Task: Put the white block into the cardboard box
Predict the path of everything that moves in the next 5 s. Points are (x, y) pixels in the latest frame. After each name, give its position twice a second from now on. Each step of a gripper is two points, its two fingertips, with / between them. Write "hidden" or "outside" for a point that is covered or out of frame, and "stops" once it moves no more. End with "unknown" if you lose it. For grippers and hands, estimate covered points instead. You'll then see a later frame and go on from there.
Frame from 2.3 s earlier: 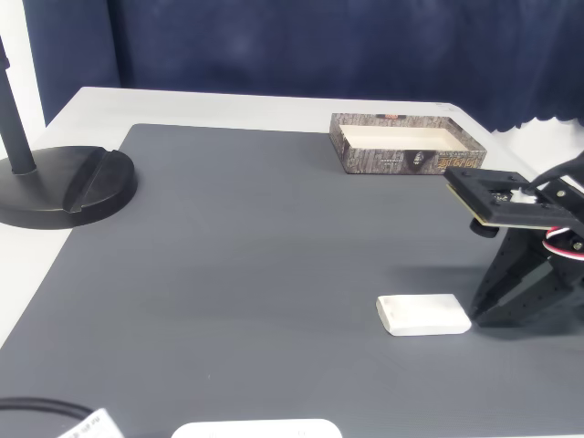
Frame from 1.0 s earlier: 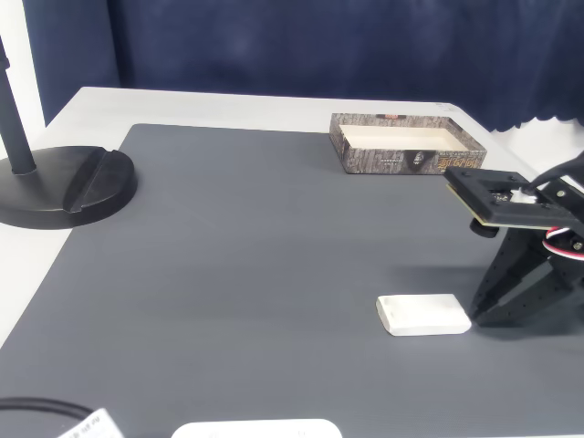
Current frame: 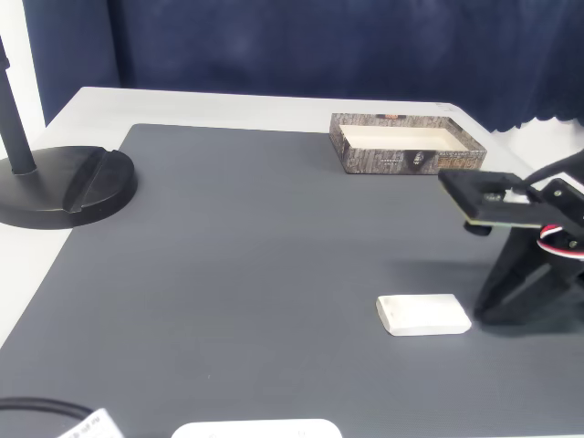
black robot gripper: (481, 320)/(475, 313) (471, 305)/(465, 298) (461, 290)/(454, 284) (451, 276)/(443, 269) (452, 286)/(438, 267) (453, 297)/(432, 264) (452, 307)/(424, 262) (448, 317)/(419, 267) (447, 333)/(418, 284) (442, 337)/(413, 286) (436, 341)/(407, 289)

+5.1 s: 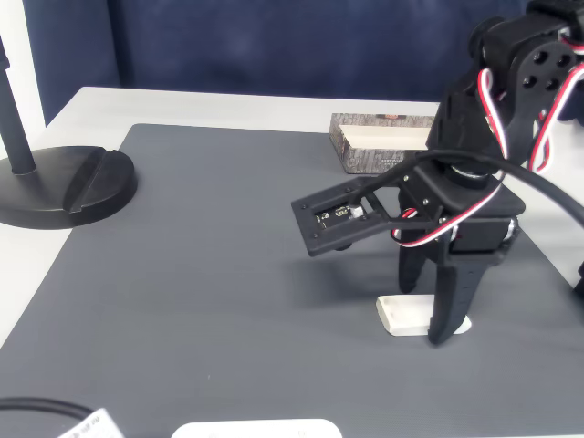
white block: (423, 315) (423, 315) (423, 315) (423, 315) (429, 302) (437, 282) (442, 236) (435, 174) (422, 145) (411, 122) (411, 122)
black robot gripper: (435, 341)/(406, 289) (435, 342)/(406, 290) (435, 343)/(405, 292) (437, 341)/(408, 293) (442, 324)/(417, 281) (449, 299)/(429, 260) (449, 248)/(436, 217) (439, 182)/(433, 159) (424, 151)/(421, 132) (413, 126)/(410, 111) (413, 127)/(409, 112)

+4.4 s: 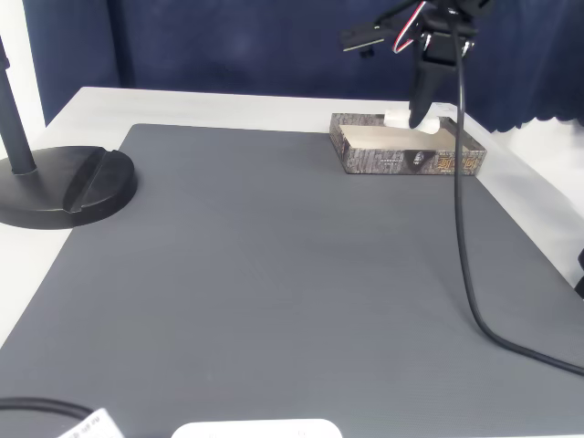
white block: (412, 121) (411, 122) (410, 123) (405, 130) (400, 138) (396, 144) stops
black robot gripper: (412, 126)/(411, 110) (413, 127)/(409, 112) (414, 128)/(407, 114) (410, 135)/(403, 121) (405, 144)/(397, 129) (404, 143)/(396, 127) (412, 129)/(402, 109) (419, 115)/(407, 91) (431, 116)/(419, 89) (444, 120)/(433, 90) (456, 144)/(445, 116)

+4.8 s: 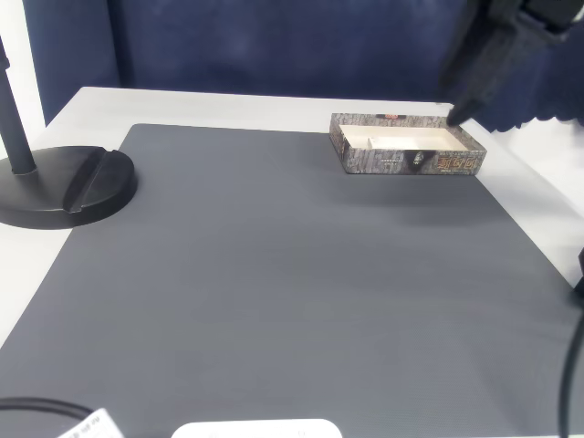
black robot gripper: (452, 123)/(441, 91) (462, 176)/(452, 153) (472, 230)/(464, 215) (483, 283)/(475, 276) (473, 298)/(465, 291) (464, 310)/(457, 303) (463, 313)/(455, 306) (470, 317)/(463, 310) (475, 320)/(468, 313) stops

